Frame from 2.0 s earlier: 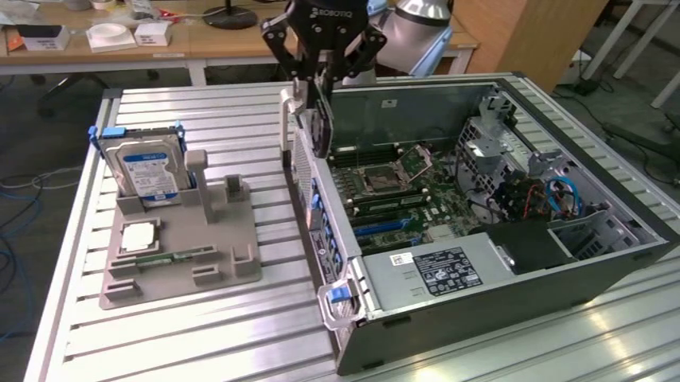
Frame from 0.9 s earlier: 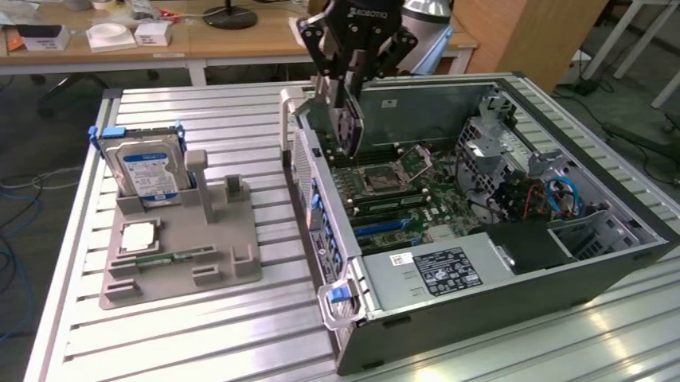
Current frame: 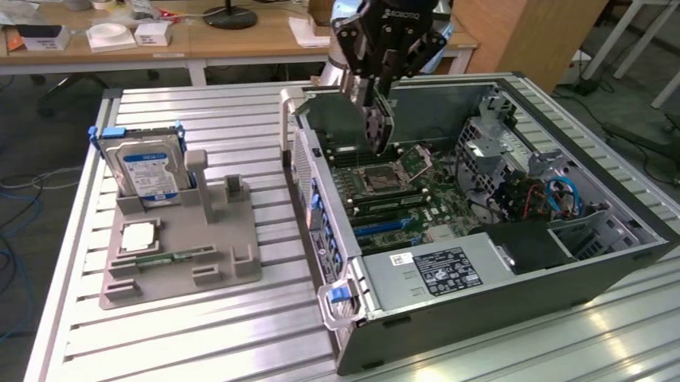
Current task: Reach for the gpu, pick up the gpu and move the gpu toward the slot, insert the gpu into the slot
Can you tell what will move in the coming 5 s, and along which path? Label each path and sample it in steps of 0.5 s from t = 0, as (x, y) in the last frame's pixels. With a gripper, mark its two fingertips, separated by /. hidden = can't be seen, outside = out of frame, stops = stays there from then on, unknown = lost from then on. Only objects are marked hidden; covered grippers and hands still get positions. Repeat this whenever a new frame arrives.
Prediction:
graphics card: (372, 109) (387, 108) (400, 107) (410, 106) (416, 107) (426, 107) (439, 105) stops
gripper: (376, 104)/(364, 104) (390, 103)/(378, 103) (405, 103)/(393, 103) (414, 103)/(403, 104) (421, 103)/(410, 104) (430, 104)/(419, 105) (444, 103)/(433, 104) (450, 102)/(439, 103) stops

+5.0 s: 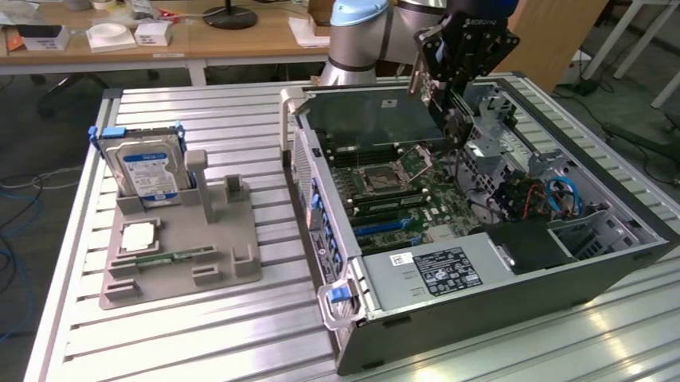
graphics card: (444, 105) (443, 104) (442, 103) (440, 102) (439, 101) (438, 100) (437, 100) (435, 100) (433, 100) stops

